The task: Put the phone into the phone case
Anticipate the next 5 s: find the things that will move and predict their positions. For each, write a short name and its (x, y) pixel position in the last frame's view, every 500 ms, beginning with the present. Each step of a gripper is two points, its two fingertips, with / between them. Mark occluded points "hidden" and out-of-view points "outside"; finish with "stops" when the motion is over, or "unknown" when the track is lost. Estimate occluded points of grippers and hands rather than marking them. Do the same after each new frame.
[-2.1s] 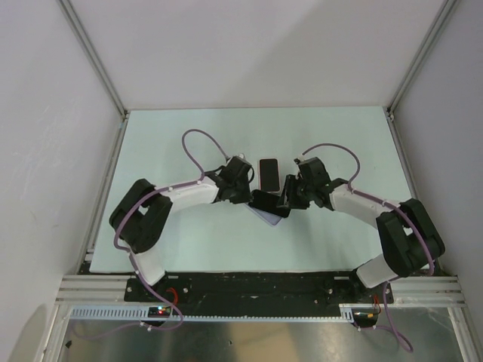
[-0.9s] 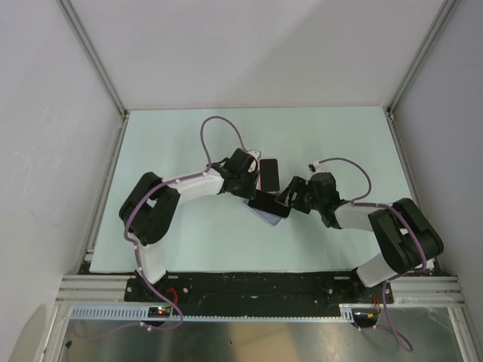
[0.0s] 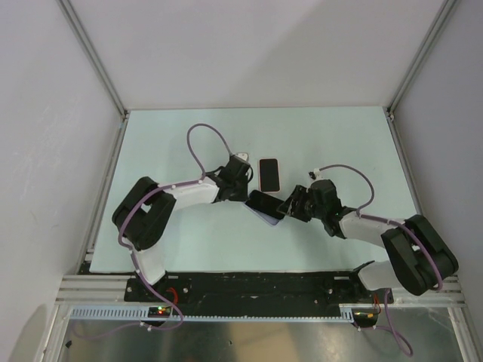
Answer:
black phone: (266, 204) (264, 205) (263, 205) (263, 205) (261, 199) (278, 195) (289, 199) (284, 207) (272, 213) (260, 219) (257, 219)
lavender phone case: (263, 208) (263, 207) (263, 206) (263, 206) (260, 204) (260, 204) (260, 204) (258, 211) (254, 222) stops
robot's left gripper: (245, 198)/(247, 198) (245, 197)/(245, 197) (244, 199)/(244, 199) (256, 211)/(256, 211) (242, 193)/(242, 193) (237, 188)/(241, 188) (241, 191)/(247, 192) (241, 199)/(241, 199) (232, 220)/(232, 220) (226, 219)/(232, 220) (227, 219)/(227, 219)
robot's right gripper: (277, 208)/(286, 212) (275, 212)/(279, 215) (273, 211)/(277, 214) (270, 209)/(275, 212) (268, 202)/(269, 202) (283, 200)/(283, 201) (297, 204)/(298, 204) (293, 208)/(294, 209) (284, 213)/(284, 214) (271, 219)/(271, 220) (268, 219)/(269, 219)

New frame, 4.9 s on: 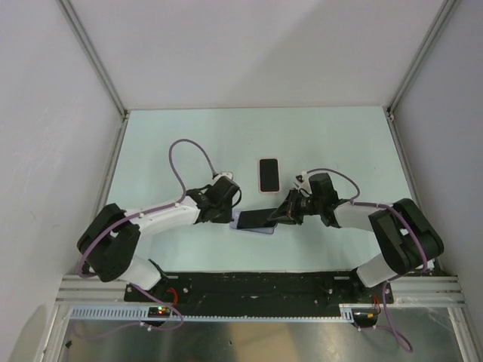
robot's left gripper: (227, 218)/(227, 218) (230, 221)/(230, 221) (230, 221)/(230, 221) (232, 220)/(232, 220) (233, 220)/(233, 220) (233, 220)/(233, 220) (233, 220)/(233, 220) (233, 220)/(233, 220) (234, 220)/(234, 220) (231, 219)/(231, 219) (239, 229)/(239, 229)
robot's right gripper: (269, 219)/(269, 219) (267, 219)/(267, 220) (263, 220)/(264, 220) (267, 223)/(273, 227) (276, 219)/(284, 222) (277, 225)/(280, 226) (278, 227)/(278, 227) (277, 227)/(277, 227) (277, 228)/(277, 228) (275, 222)/(277, 222) (267, 194)/(270, 194)

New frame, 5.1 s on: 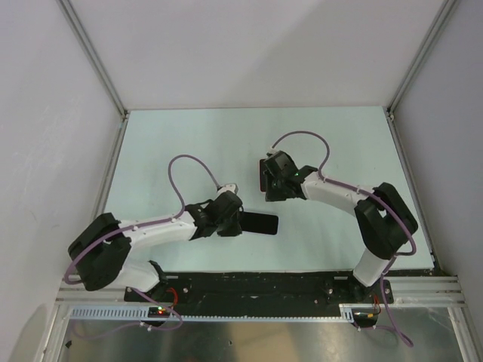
robot's left gripper: (240, 231)/(240, 231) (239, 232)/(239, 232) (239, 214)/(239, 214) (236, 217)/(236, 217) (242, 226)/(242, 226) (242, 227)/(242, 227) (246, 226)/(246, 226) (245, 225)/(245, 225) (243, 220)/(243, 220) stops
robot's right gripper: (267, 199)/(270, 199) (270, 210)/(272, 210) (274, 224)/(275, 223) (274, 218)/(278, 217) (272, 228)/(275, 228) (272, 230)/(273, 230) (272, 231)/(272, 231) (271, 231)/(273, 230) (270, 213)/(275, 212) (264, 211)/(268, 211) (265, 214)/(268, 214)

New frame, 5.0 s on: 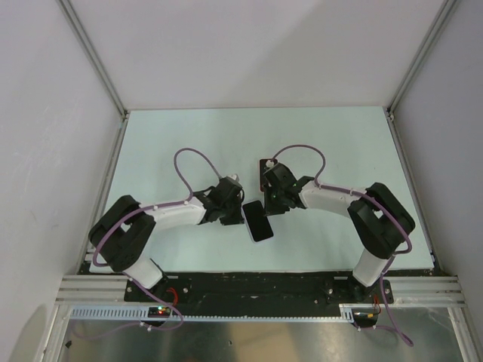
black phone: (257, 221) (256, 220) (254, 220) (251, 219) (251, 219) (251, 219) (251, 219) (251, 219) (250, 221) (248, 224) (246, 225)
lavender phone case: (257, 221) (256, 220) (254, 220) (251, 219) (251, 219) (251, 219) (251, 219) (251, 219) (250, 221) (248, 224) (246, 225)
robot's left gripper: (243, 221)/(243, 221) (244, 221)/(244, 221) (240, 211)/(240, 211) (241, 211)/(241, 211) (241, 211)/(241, 211) (241, 211)/(241, 211) (241, 211)/(241, 211) (241, 221)/(244, 221) (243, 232)/(246, 232) (247, 231)/(247, 231) (247, 228)/(248, 228)
robot's right gripper: (265, 214)/(268, 213) (265, 215)/(267, 215) (259, 219)/(264, 218) (269, 202)/(275, 203) (266, 204)/(272, 205) (262, 203)/(268, 203) (263, 205)/(264, 205) (262, 205)/(264, 205) (257, 216)/(262, 216) (257, 226)/(260, 226) (254, 226)/(258, 227)

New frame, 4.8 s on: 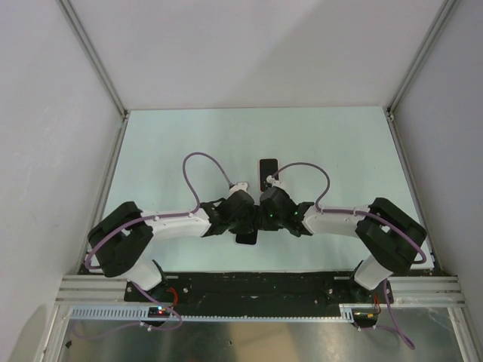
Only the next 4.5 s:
black phone: (248, 225) (245, 225) (246, 225) (246, 225) (246, 225) (246, 224) (236, 198) (240, 179) stops
lavender phone case: (248, 225) (245, 225) (246, 225) (246, 225) (246, 225) (246, 225) (236, 199) (240, 179) stops
robot's left gripper: (251, 229)/(251, 229) (233, 213)/(254, 214) (231, 219)/(255, 224) (235, 217)/(259, 223) (234, 217)/(259, 222) (241, 221)/(257, 224) (223, 201)/(240, 203) (234, 177)/(250, 178) (229, 172)/(252, 174) (201, 181)/(226, 179)
robot's right gripper: (257, 227)/(259, 227) (258, 210)/(270, 211) (284, 192)/(299, 197) (290, 198)/(306, 203) stops

